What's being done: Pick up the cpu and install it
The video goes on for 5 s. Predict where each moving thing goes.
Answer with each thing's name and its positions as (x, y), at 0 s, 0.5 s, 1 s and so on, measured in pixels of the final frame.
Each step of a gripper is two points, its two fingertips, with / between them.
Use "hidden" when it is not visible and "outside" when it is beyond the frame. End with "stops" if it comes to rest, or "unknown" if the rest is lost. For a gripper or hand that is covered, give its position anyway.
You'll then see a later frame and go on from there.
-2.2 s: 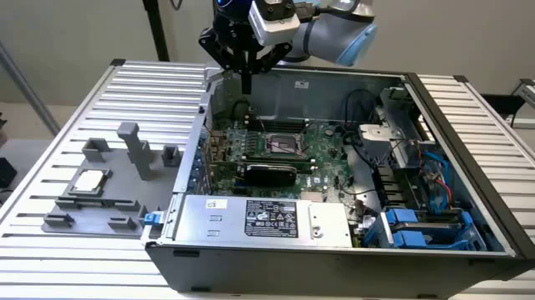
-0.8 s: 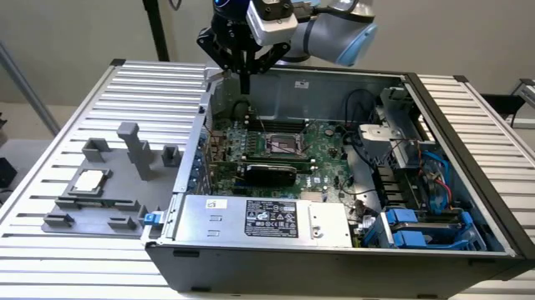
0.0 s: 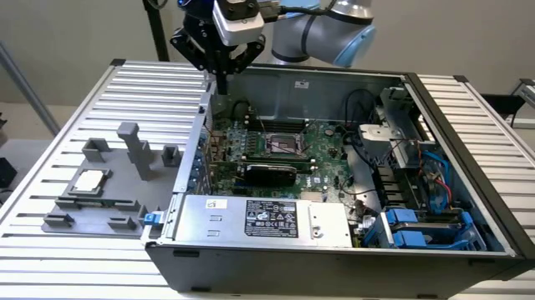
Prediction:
gripper: (227, 94)/(227, 94) (212, 94)/(212, 94) (198, 95)/(198, 94) (183, 95)/(183, 94) (169, 94)/(168, 94) (154, 94)/(154, 94) (139, 95)/(139, 95) (124, 95)/(124, 95) (109, 96)/(109, 96) (94, 98)/(94, 98) (80, 100)/(79, 100)

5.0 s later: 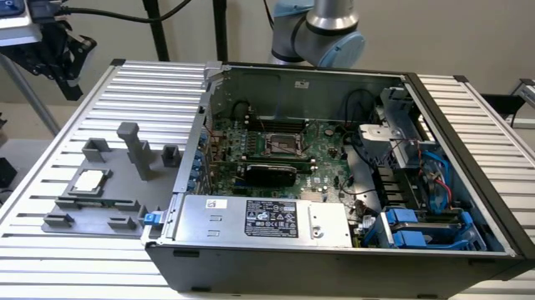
gripper: (80, 100)/(79, 100) (65, 103)/(65, 103) (52, 106)/(52, 106) (47, 106)/(47, 106) (47, 106)/(47, 106) (47, 106)/(47, 106) (50, 107)/(45, 106) (57, 107)/(37, 105) (62, 106)/(31, 104) (68, 109)/(27, 106) (71, 113)/(30, 111)

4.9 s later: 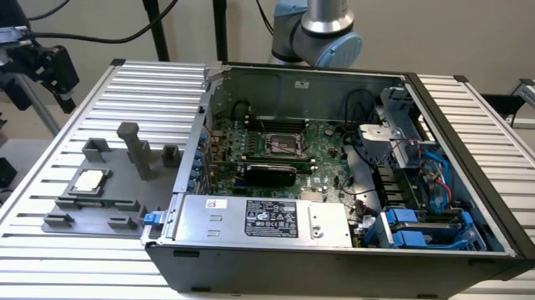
gripper: (70, 113)/(30, 110) (73, 117)/(33, 115) (75, 122)/(36, 119) (77, 126)/(38, 124) (80, 130)/(41, 128) (82, 134)/(44, 132) (84, 138)/(46, 136) (85, 143)/(48, 141) (87, 148)/(50, 146) (88, 153)/(51, 151) (90, 157)/(54, 155)

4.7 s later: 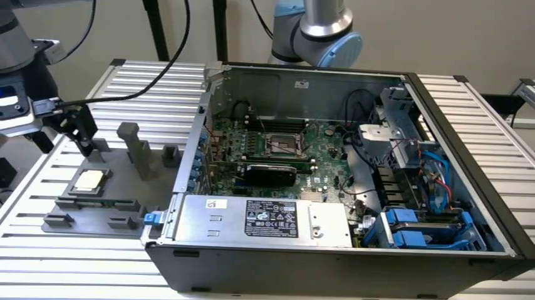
gripper: (89, 155)/(52, 153) (91, 159)/(55, 156) (93, 162)/(57, 160) (95, 165)/(60, 163) (98, 168)/(63, 166) (100, 172)/(66, 169) (102, 174)/(68, 172) (104, 177)/(70, 175) (105, 180)/(73, 178) stops

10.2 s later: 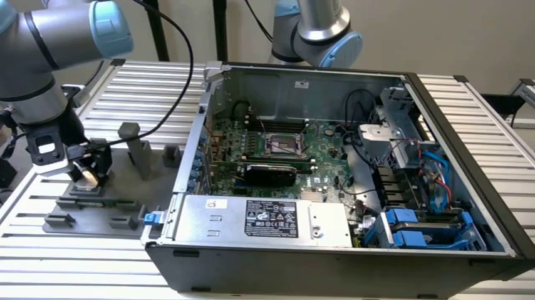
square silver CPU: (89, 179) (85, 175) (81, 170) (76, 162) (70, 154) (64, 147) (60, 138) (62, 130) (68, 122) (75, 114) (81, 106)
gripper: (104, 183)/(81, 182) (102, 181)/(80, 180) (98, 175)/(76, 174) (94, 168)/(70, 166) (89, 160)/(65, 159) (84, 152)/(59, 150) (80, 143)/(53, 142) (78, 134)/(50, 132) (78, 123)/(50, 122) (86, 113)/(56, 112) (98, 108)/(68, 106)

